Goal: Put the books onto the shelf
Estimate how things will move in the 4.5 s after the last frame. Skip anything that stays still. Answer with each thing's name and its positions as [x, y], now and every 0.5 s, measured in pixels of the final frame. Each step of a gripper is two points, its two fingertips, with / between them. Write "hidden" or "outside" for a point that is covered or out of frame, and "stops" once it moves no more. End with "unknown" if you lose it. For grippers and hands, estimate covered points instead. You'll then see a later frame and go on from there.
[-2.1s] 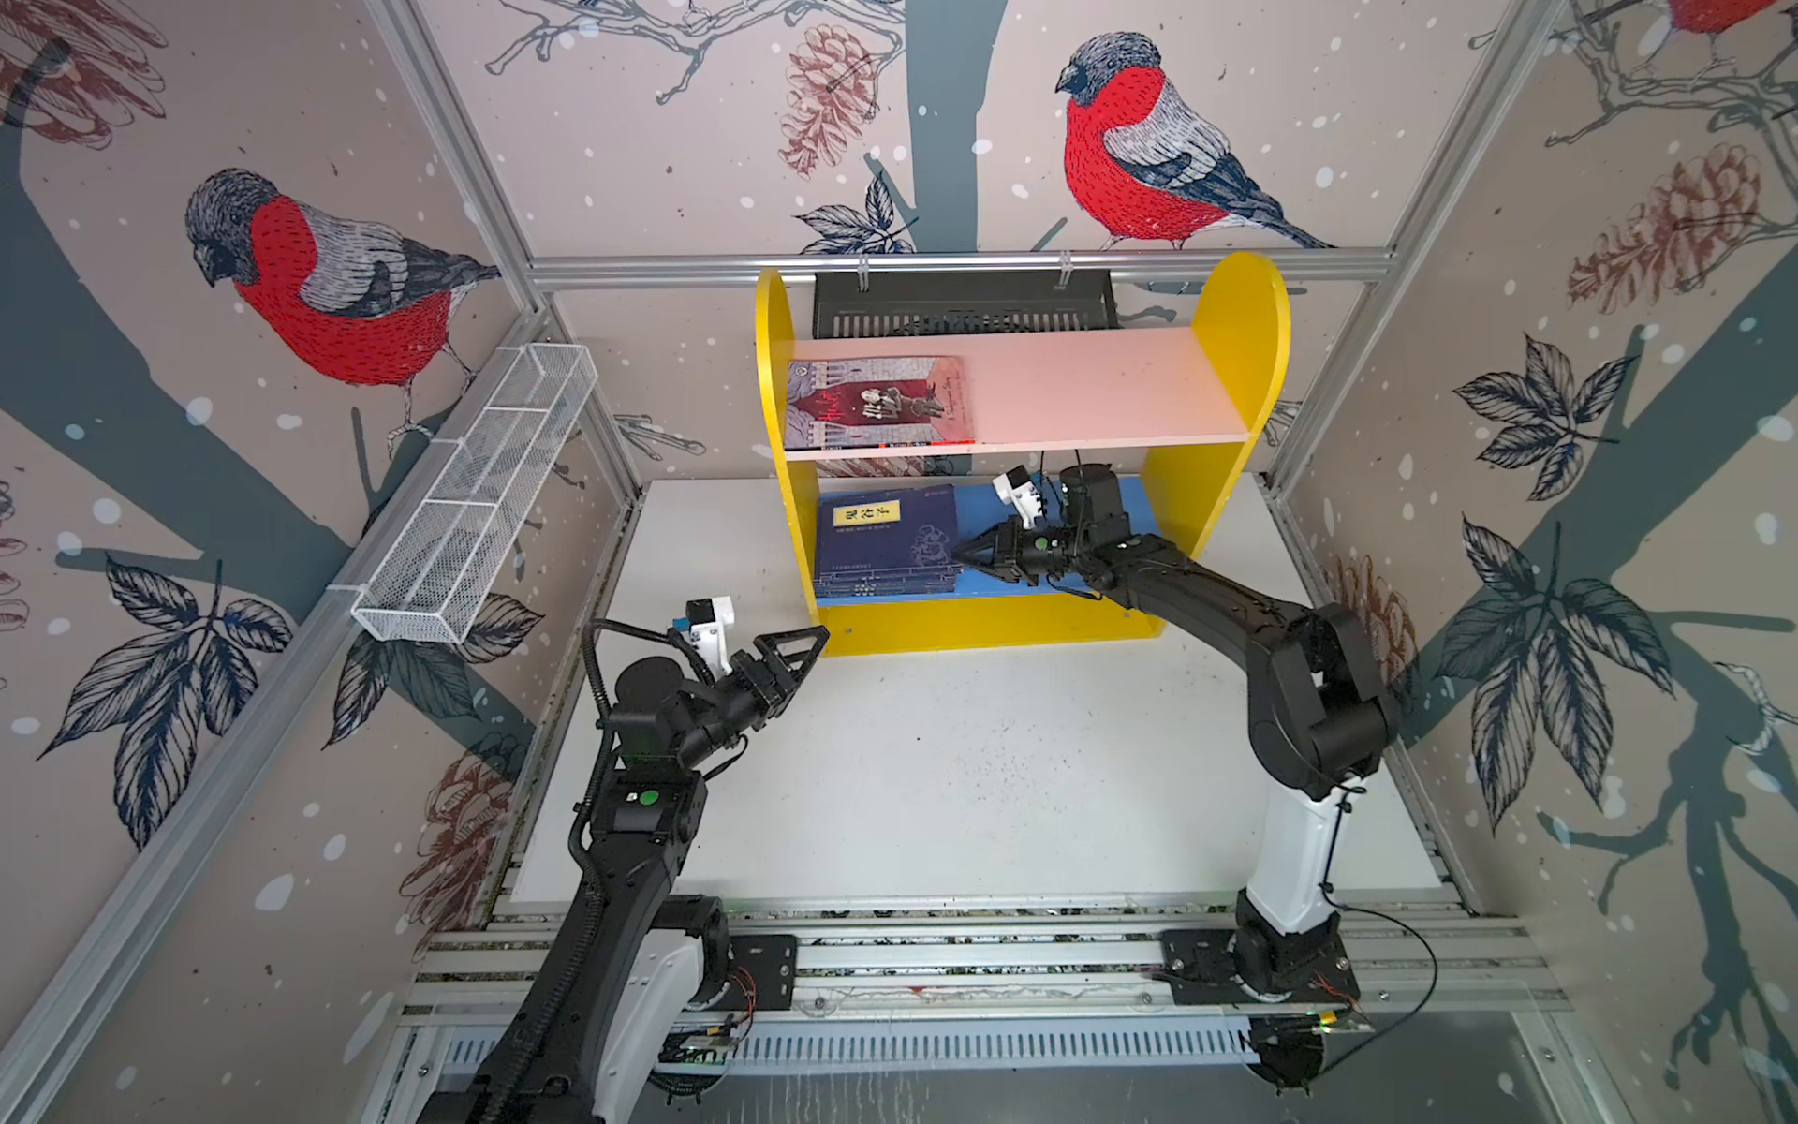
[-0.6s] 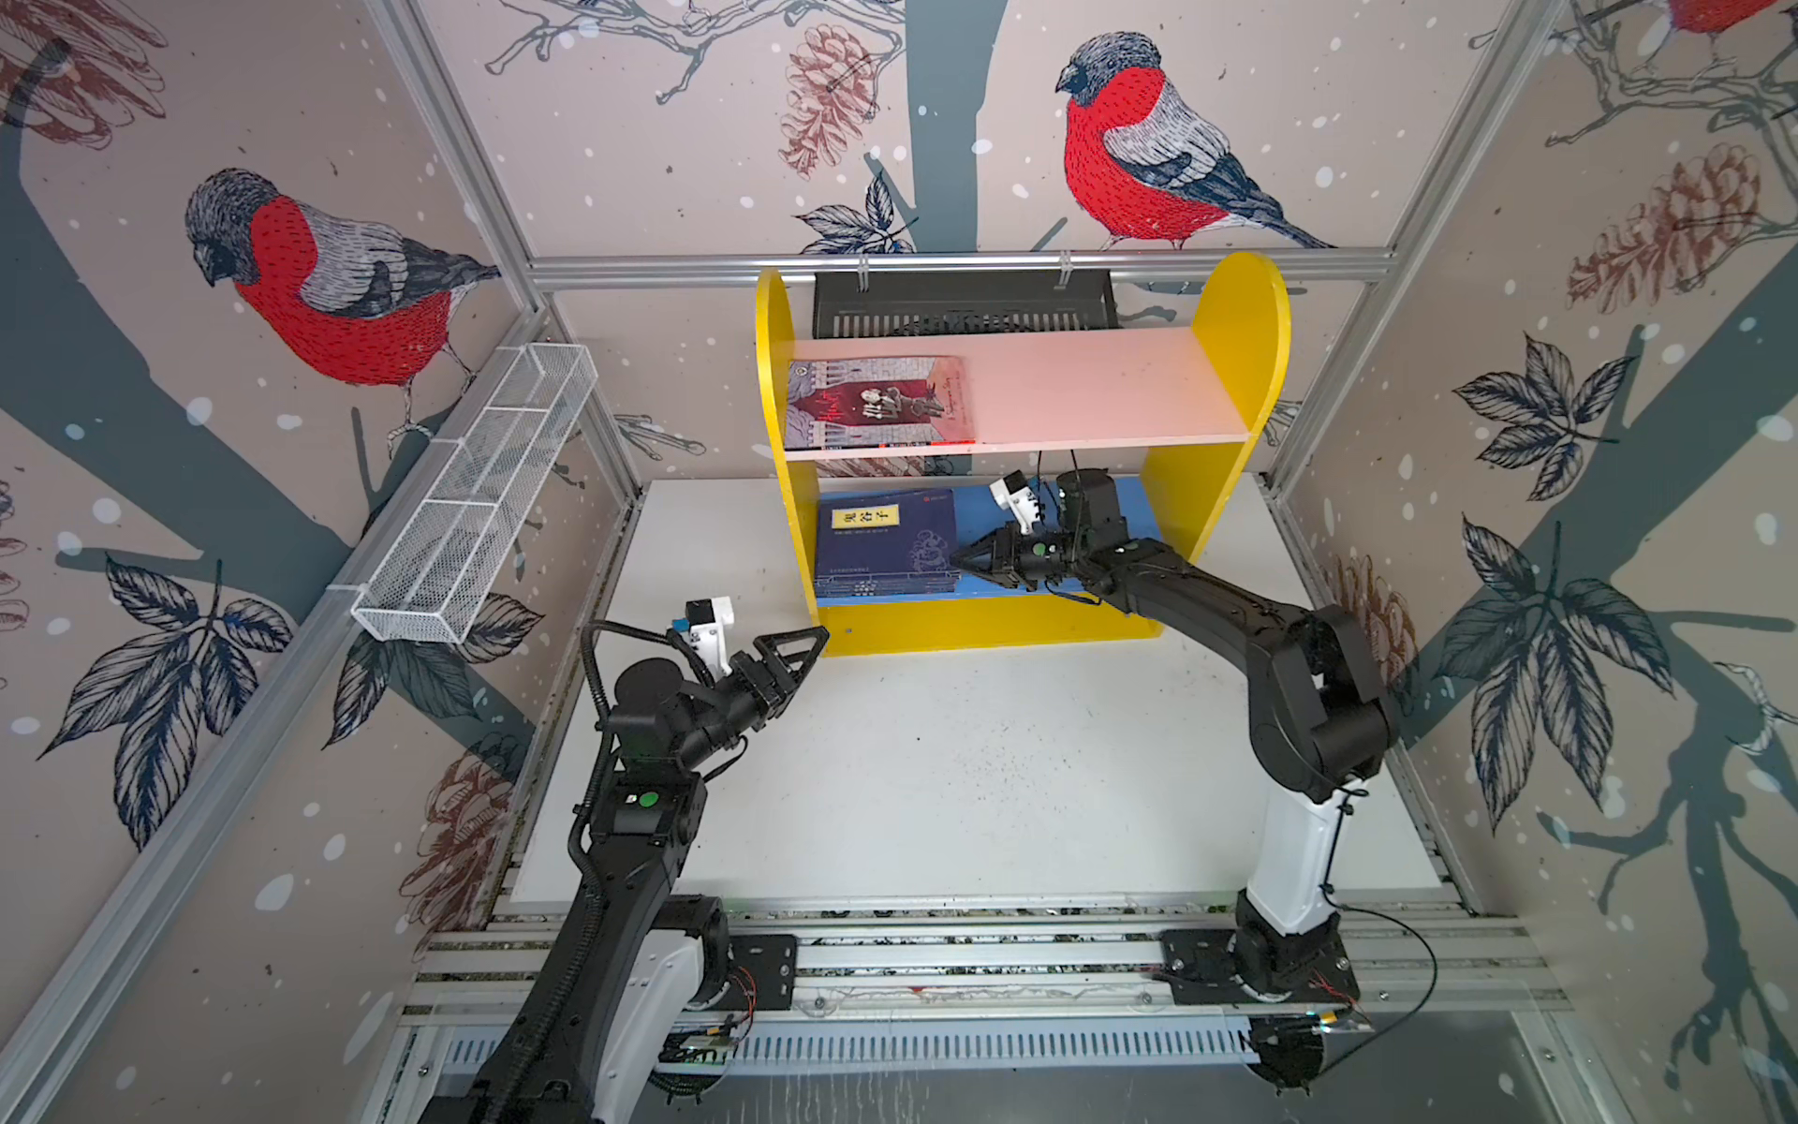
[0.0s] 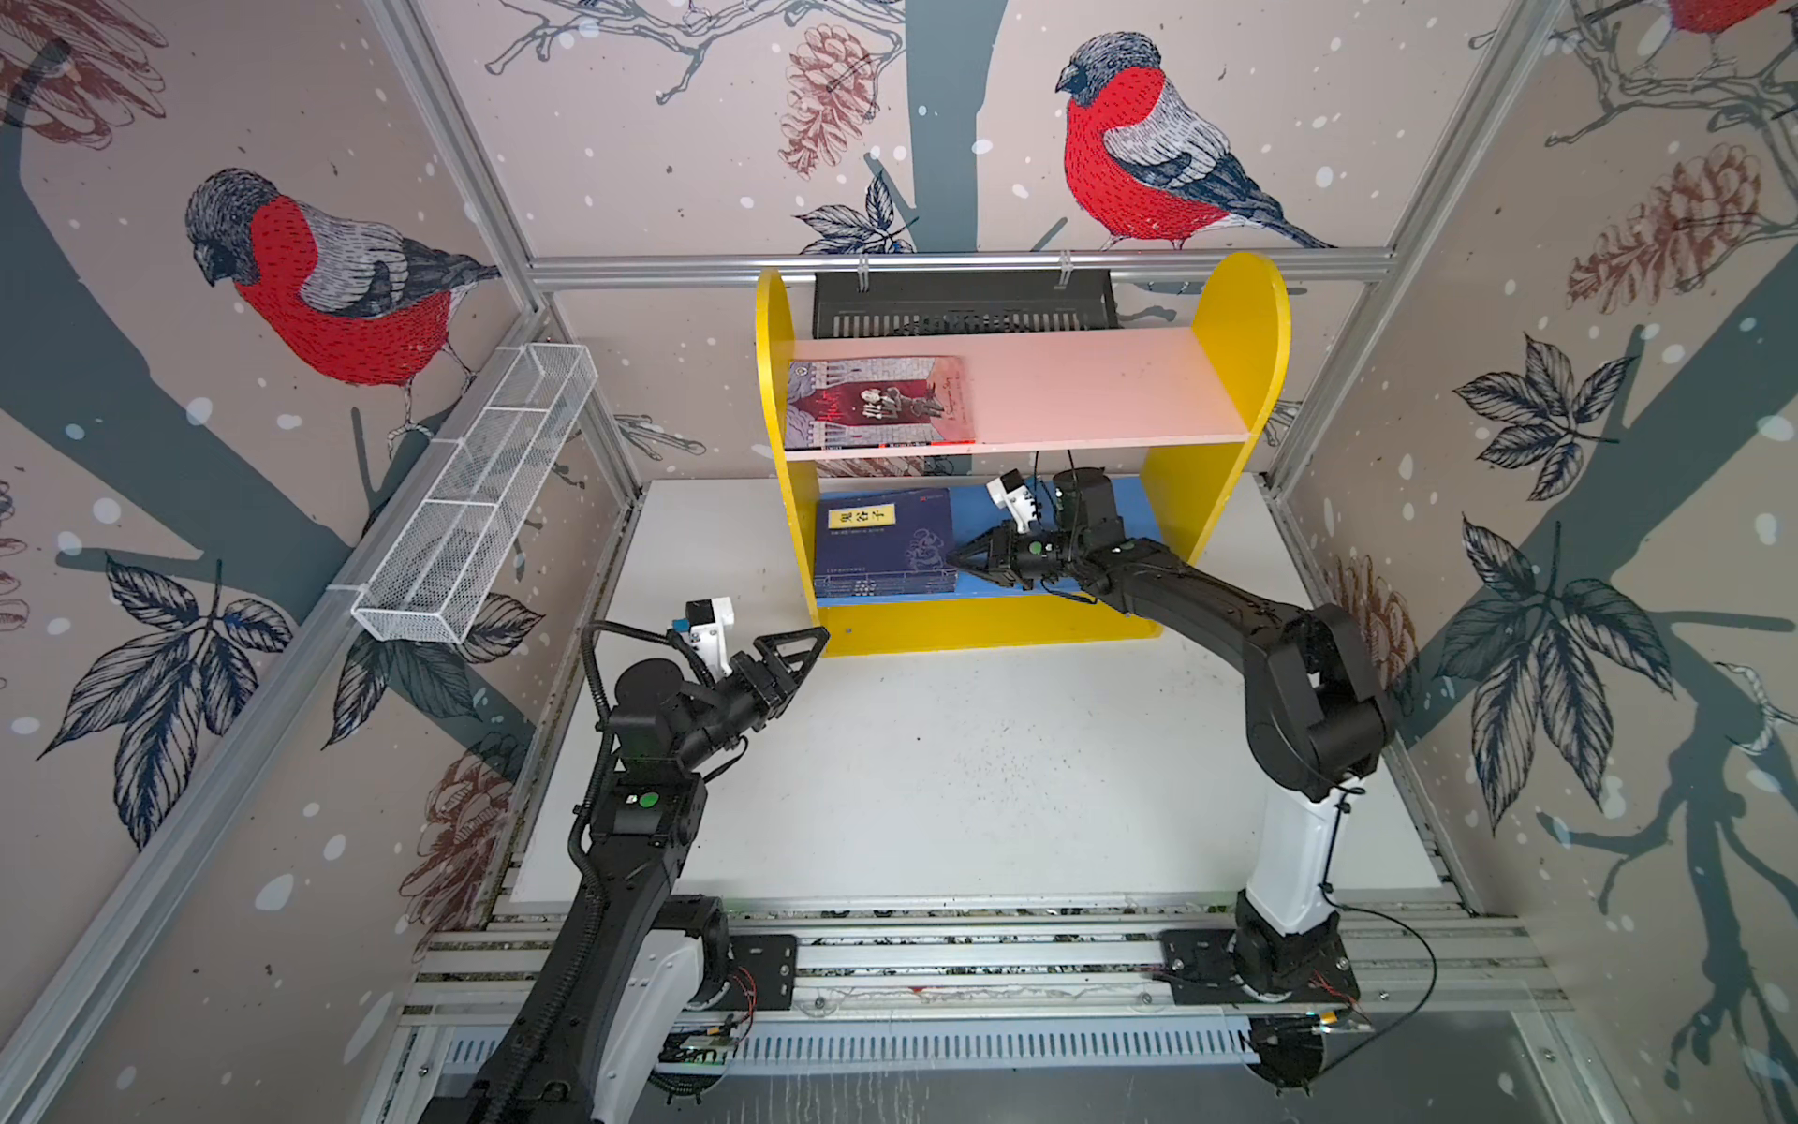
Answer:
robot's left gripper: [813, 653]/[825, 633] [814, 653]/[826, 633] [814, 653]/[826, 633] [784, 626]/[816, 612] [702, 623]/[769, 611] [669, 668]/[737, 653] [666, 667]/[731, 652] [671, 655]/[738, 648] [668, 651]/[734, 640] [689, 657]/[754, 653]
robot's right gripper: [947, 559]/[948, 561] [944, 558]/[951, 563] [962, 546]/[972, 552] [990, 596]/[1007, 601] [1049, 604]/[1105, 599] [1128, 618]/[1196, 617] [1218, 646]/[1289, 667] [1236, 645]/[1306, 671] [1214, 637]/[1282, 656] [1200, 614]/[1269, 628]

